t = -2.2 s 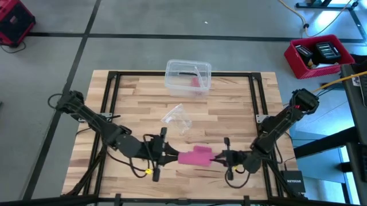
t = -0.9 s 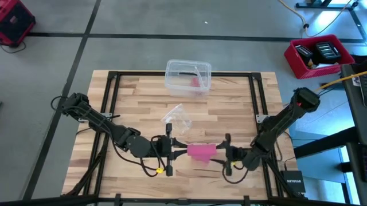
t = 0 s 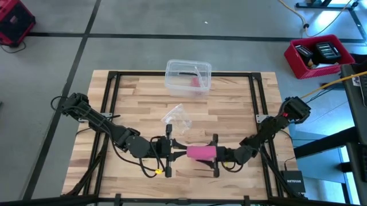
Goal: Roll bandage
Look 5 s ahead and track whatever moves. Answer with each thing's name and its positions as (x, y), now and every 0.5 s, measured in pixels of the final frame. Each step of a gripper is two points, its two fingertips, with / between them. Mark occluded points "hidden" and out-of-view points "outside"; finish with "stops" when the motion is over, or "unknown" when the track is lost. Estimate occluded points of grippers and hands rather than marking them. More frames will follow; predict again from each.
pink bandage: (201, 152) (201, 152) (202, 149) (203, 147) (203, 147) (204, 150) (203, 148) (202, 143) stops
robot's left gripper: (193, 149)/(193, 151) (193, 149)/(193, 151) (191, 144)/(191, 146) (189, 127)/(189, 128) (189, 117)/(189, 118) (188, 120)/(189, 121) (194, 133)/(194, 134) (195, 146)/(195, 147) (195, 150)/(195, 151) (192, 156)/(192, 157) (192, 155)/(192, 156)
robot's right gripper: (196, 160)/(196, 150) (195, 157)/(196, 154) (201, 166)/(201, 166) (204, 179)/(204, 179) (205, 188)/(205, 188) (208, 193)/(208, 192) (202, 176)/(201, 176) (192, 137)/(192, 137) (186, 112)/(186, 112) (186, 113)/(186, 113) (192, 122)/(194, 120)

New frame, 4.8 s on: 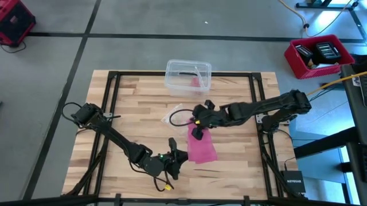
pink bandage: (201, 143) (201, 145) (201, 147) (202, 150) (202, 149) (203, 149) (203, 150) (203, 151) (202, 154) (202, 153) (200, 156)
robot's left gripper: (192, 156)/(192, 156) (192, 155)/(192, 156) (192, 161)/(192, 162) (192, 163)/(192, 164) (192, 164)/(192, 164) (192, 164)/(192, 165) (192, 164)/(192, 165) (192, 165)/(192, 166) (192, 165)/(192, 166) (193, 155)/(194, 156) (194, 158)/(194, 159)
robot's right gripper: (190, 118)/(191, 117) (193, 134)/(195, 127) (192, 131)/(196, 123) (192, 137)/(195, 128) (190, 138)/(193, 130) (190, 132)/(192, 123) (191, 132)/(193, 123) (201, 140)/(200, 130) (195, 144)/(194, 133) (193, 151)/(190, 140) (196, 153)/(194, 144)

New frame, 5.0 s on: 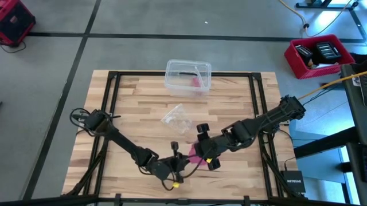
robot's right gripper: (196, 153)/(194, 144) (200, 151)/(198, 142) (210, 147)/(207, 133) (213, 150)/(212, 136) (207, 173)/(204, 160) (201, 163)/(200, 155) (200, 156)/(200, 155) (202, 147)/(202, 145) (206, 147)/(205, 142) (209, 162)/(208, 154) (202, 156)/(202, 150)

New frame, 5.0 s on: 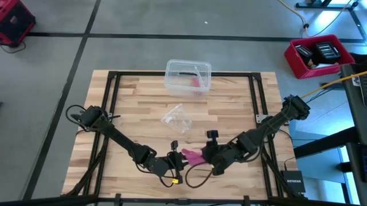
pink bandage: (196, 157) (202, 154) (202, 163) (200, 158) (201, 155) (202, 153) (203, 154) (204, 154) (206, 148) (208, 146) (209, 151)
robot's left gripper: (195, 159)/(195, 160) (193, 164)/(193, 165) (195, 169)/(195, 170) (193, 161)/(193, 162) (195, 154)/(195, 156) (196, 152)/(196, 153) (193, 158)/(193, 159) (189, 166)/(189, 167) (188, 155)/(188, 156) (186, 154)/(186, 155) (179, 157)/(179, 158)
robot's right gripper: (202, 156)/(202, 150) (210, 136)/(210, 136) (211, 142)/(211, 137) (215, 159)/(215, 149) (205, 159)/(205, 150) (201, 158)/(202, 149) (207, 146)/(207, 146) (221, 132)/(221, 132) (223, 134)/(224, 134) (226, 132)/(226, 132) (233, 123)/(233, 123)

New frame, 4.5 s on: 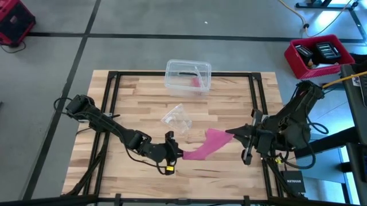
pink bandage: (208, 146) (209, 151) (209, 156) (201, 164) (201, 151) (198, 151) (198, 151) (198, 151) (198, 150) (199, 150) (201, 147)
robot's left gripper: (186, 154)/(186, 155) (179, 157)/(179, 158) (184, 174)/(184, 175) (185, 178)/(184, 179) (191, 149)/(191, 150) (190, 148)/(190, 149) (190, 147)/(190, 148) (190, 147)/(190, 148) (190, 147)/(190, 148) (191, 147)/(191, 148) (190, 128)/(190, 129)
robot's right gripper: (226, 132)/(226, 132) (233, 123)/(233, 123) (231, 124)/(231, 124) (217, 131)/(217, 131) (210, 145)/(210, 144) (217, 154)/(216, 143) (208, 162)/(208, 151) (199, 155)/(201, 144) (198, 155)/(200, 144) (199, 153)/(199, 152) (205, 170)/(205, 170)

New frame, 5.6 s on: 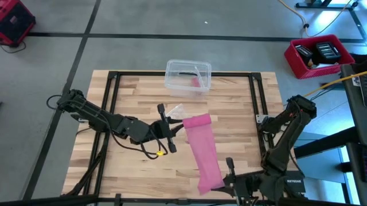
pink bandage: (204, 150) (204, 153) (201, 153) (198, 146) (195, 144) (195, 148) (197, 150) (197, 150) (198, 149) (198, 159) (196, 166)
robot's left gripper: (188, 119)/(189, 120) (187, 125)/(187, 125) (190, 139)/(190, 139) (189, 152)/(188, 153) (186, 161)/(186, 161) (187, 162)/(186, 163) (188, 158)/(188, 159) (188, 160)/(188, 161) (189, 164)/(189, 165) (188, 168)/(188, 169) (188, 167)/(188, 168)
robot's right gripper: (212, 190)/(212, 190) (214, 192)/(214, 192) (204, 168)/(204, 168) (197, 133)/(197, 133) (191, 117)/(192, 116) (191, 123)/(191, 122) (194, 132)/(195, 129) (195, 136)/(198, 129) (194, 127)/(199, 121) (201, 148)/(204, 141) (209, 147)/(211, 141)

